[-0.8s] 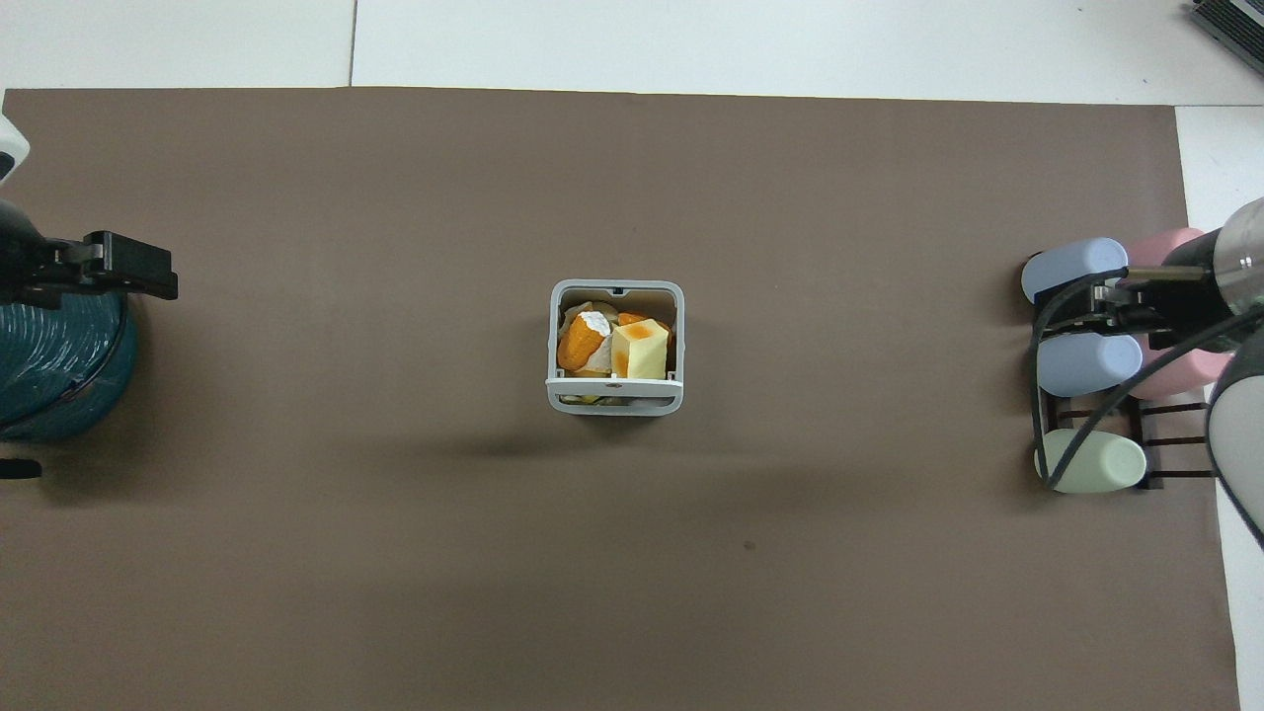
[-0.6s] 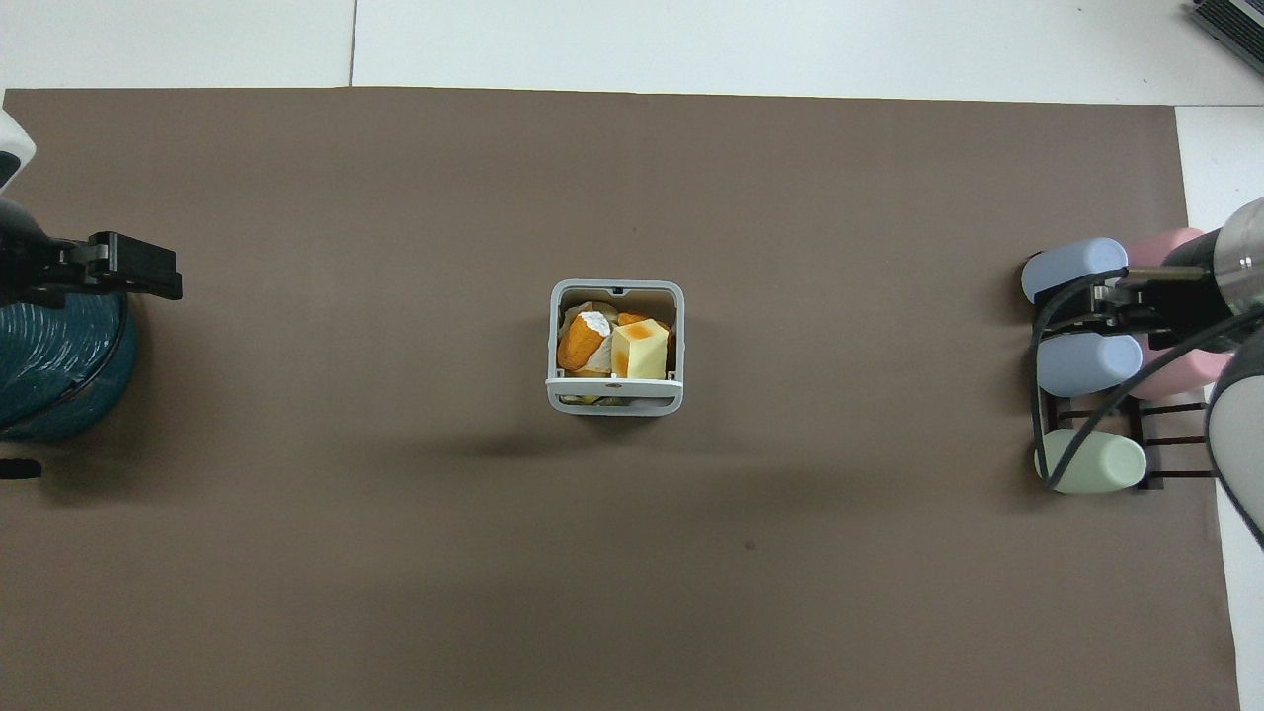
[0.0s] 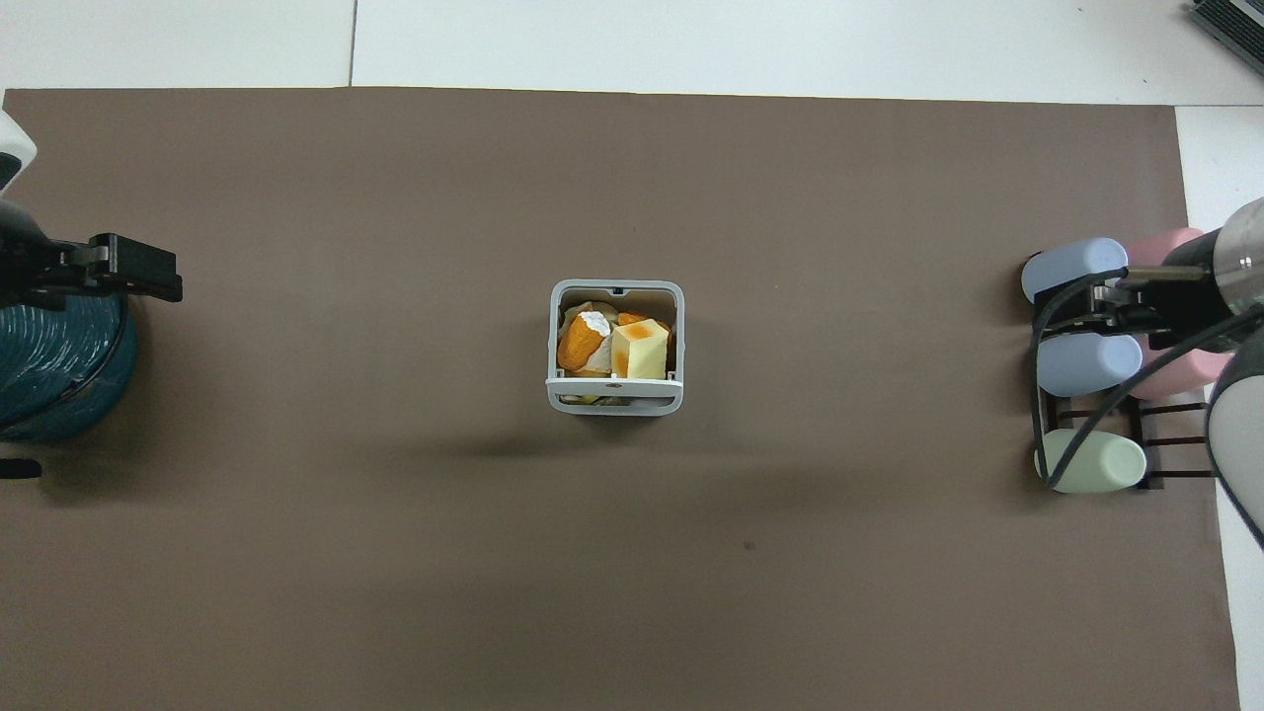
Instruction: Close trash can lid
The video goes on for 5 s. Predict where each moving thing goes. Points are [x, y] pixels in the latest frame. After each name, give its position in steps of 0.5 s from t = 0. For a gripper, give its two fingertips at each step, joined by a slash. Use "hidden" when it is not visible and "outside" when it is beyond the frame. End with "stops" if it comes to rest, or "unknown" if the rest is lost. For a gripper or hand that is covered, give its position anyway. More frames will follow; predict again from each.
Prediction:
white trash can lid: [616, 389] [616, 389] [616, 389] [616, 389] [616, 371] [616, 361] [616, 353] stops
robot's left gripper: [226, 327]/[118, 332] [423, 442]/[360, 446] [525, 434]/[479, 442] [622, 426]/[584, 439] [601, 363]/[579, 373] [602, 349]/[599, 351] [603, 342]/[603, 343] [598, 326]/[597, 326] [601, 324]/[600, 325] [603, 319]/[602, 320] [526, 298]/[525, 299]

